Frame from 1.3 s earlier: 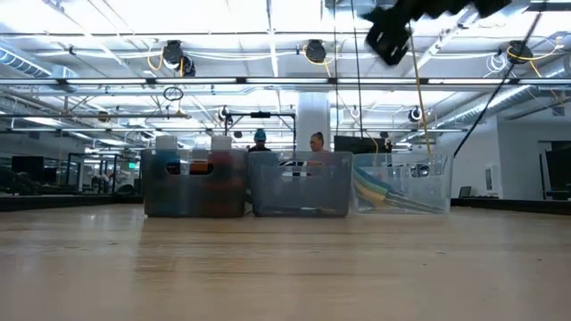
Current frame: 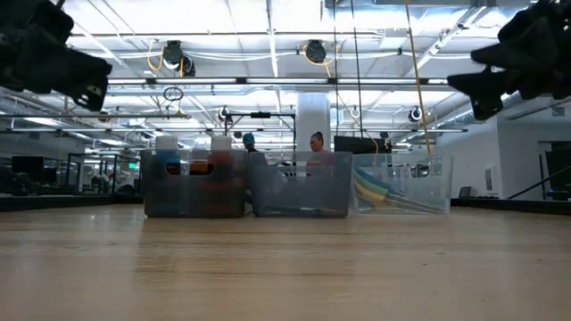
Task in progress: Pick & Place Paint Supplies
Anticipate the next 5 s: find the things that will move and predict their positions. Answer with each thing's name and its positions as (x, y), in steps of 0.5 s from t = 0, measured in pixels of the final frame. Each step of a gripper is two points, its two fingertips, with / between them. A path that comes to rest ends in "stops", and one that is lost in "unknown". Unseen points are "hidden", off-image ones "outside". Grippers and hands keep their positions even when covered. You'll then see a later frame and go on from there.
robot's right gripper: (476, 41)/(455, 66) (474, 65)/(454, 84) stops

